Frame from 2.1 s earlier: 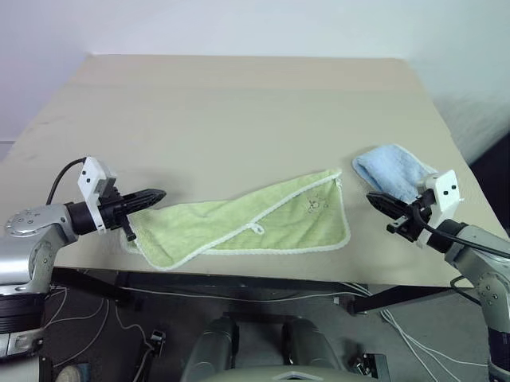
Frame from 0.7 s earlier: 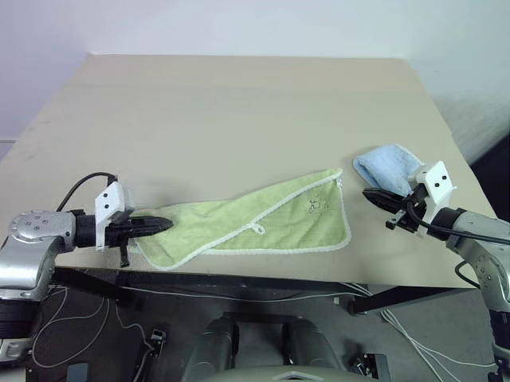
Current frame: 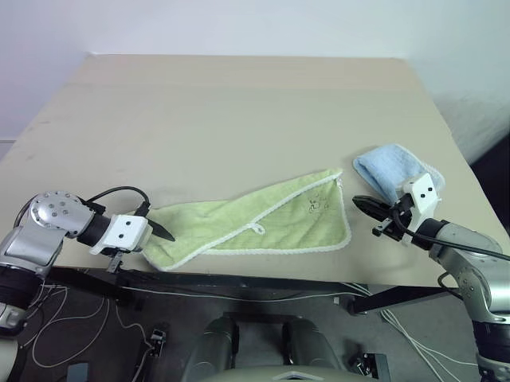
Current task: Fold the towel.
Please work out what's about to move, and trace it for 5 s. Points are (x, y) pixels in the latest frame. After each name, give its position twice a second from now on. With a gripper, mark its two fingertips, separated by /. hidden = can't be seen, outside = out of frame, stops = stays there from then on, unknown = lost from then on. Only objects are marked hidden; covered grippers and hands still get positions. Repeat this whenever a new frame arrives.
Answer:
green towel with white trim: (245, 224) (245, 224) (245, 224) (244, 224) (242, 223) (242, 221) (242, 221) (243, 221) (243, 176) (242, 122) (236, 146)
left gripper: (175, 240)/(155, 258) (174, 247)/(163, 265) (172, 254)/(163, 269) (172, 261)/(164, 276) (170, 259)/(170, 265) (175, 233)/(176, 238) (176, 221)/(178, 227) (178, 220)/(180, 225) (159, 153)/(161, 158) (132, 82)/(134, 85) (129, 131)/(131, 135)
right gripper: (354, 197)/(352, 199) (356, 198)/(355, 201) (355, 197)/(353, 200) (352, 197)/(351, 199) (348, 192)/(346, 195) (340, 169)/(337, 177) (329, 156)/(322, 182) (320, 159)/(321, 173) (341, 123)/(342, 127) (367, 81)/(367, 85) (360, 150)/(360, 154)

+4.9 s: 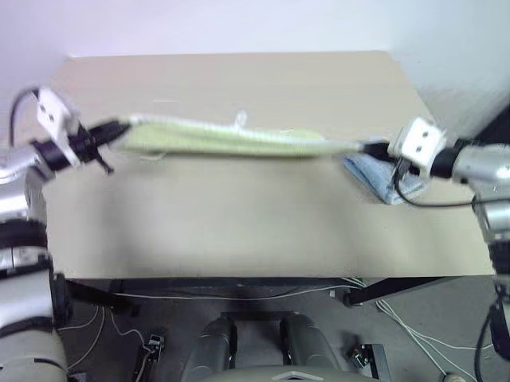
green towel with white trim: (237, 139) (233, 173) (228, 170) (226, 169) (227, 169) (226, 169) (224, 170) (234, 170) (269, 169) (247, 174) (245, 175)
left gripper: (129, 123)/(131, 126) (131, 166)/(132, 169) (138, 161)/(141, 163) (124, 147)/(146, 161) (118, 138)/(144, 156) (142, 141)/(164, 159) (156, 141)/(176, 161) (168, 154)/(186, 175) (172, 161)/(190, 181) (178, 162)/(196, 182) (175, 167)/(194, 185)
right gripper: (363, 146)/(363, 150) (349, 167)/(349, 171) (330, 151)/(329, 155) (334, 132)/(322, 155) (336, 166)/(330, 168) (325, 184)/(316, 165) (318, 182)/(309, 162) (327, 169)/(324, 164) (352, 158)/(350, 155) (279, 169)/(274, 173) (284, 161)/(267, 169)

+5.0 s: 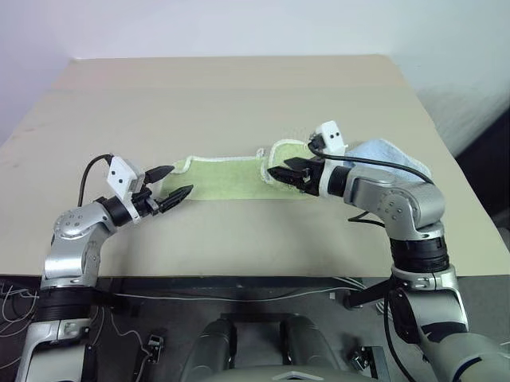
green towel with white trim: (245, 175) (246, 175) (247, 176) (248, 176) (249, 176) (222, 166) (246, 169) (265, 173) stops
left gripper: (175, 167)/(194, 185) (174, 174)/(189, 182) (174, 181)/(183, 180) (174, 185)/(177, 177) (174, 184)/(176, 181) (139, 147)/(141, 145) (218, 160)/(220, 160) (295, 185)/(297, 188) (280, 182)/(283, 184) (265, 179)/(268, 181) (254, 177)/(257, 179)
right gripper: (284, 161)/(267, 169) (283, 149)/(274, 155) (279, 144)/(274, 148) (277, 138)/(275, 142) (279, 141)/(277, 144) (289, 166)/(288, 169) (306, 167)/(304, 170) (317, 166)/(315, 169) (301, 171)/(299, 173) (285, 176)/(283, 178) (277, 178)/(274, 180)

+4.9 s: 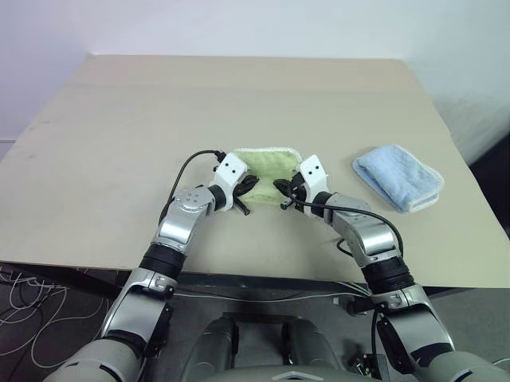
green towel with white trim: (265, 175) (265, 175) (265, 174) (269, 174) (274, 175) (268, 166) (164, 137) (67, 155) (78, 162) stops
left gripper: (256, 177)/(259, 179) (245, 180)/(249, 179) (233, 184)/(240, 178) (249, 186)/(257, 181) (269, 187)/(275, 185) (254, 173)/(256, 170) (151, 138)/(152, 136) (68, 157)/(69, 154) (94, 163)/(96, 158) (128, 197)/(131, 189) (173, 164)/(190, 170)
right gripper: (276, 180)/(273, 182) (281, 169)/(278, 172) (286, 159)/(283, 161) (290, 152)/(288, 154) (292, 148)/(289, 151) (299, 146)/(296, 148) (308, 152)/(306, 154) (308, 158)/(305, 160) (308, 158)/(305, 161) (309, 156)/(307, 159) (328, 150)/(325, 153)

